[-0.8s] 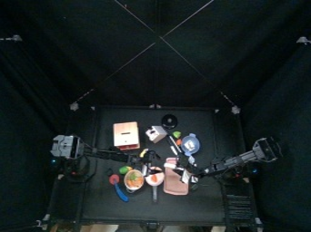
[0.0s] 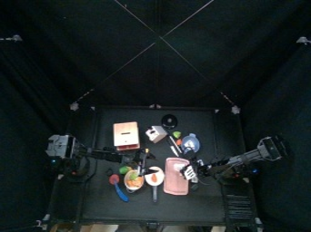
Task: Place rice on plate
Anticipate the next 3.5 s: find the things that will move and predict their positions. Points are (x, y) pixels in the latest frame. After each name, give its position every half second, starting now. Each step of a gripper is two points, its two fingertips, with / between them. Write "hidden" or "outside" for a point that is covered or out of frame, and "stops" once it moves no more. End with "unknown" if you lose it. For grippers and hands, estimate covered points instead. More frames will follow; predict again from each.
right gripper: (179, 171)/(174, 166) (179, 163)/(175, 156) (179, 158)/(177, 151) (184, 164)/(181, 158) (183, 165)/(180, 159) (178, 168)/(174, 163) (175, 173)/(171, 167) (175, 170)/(171, 165)

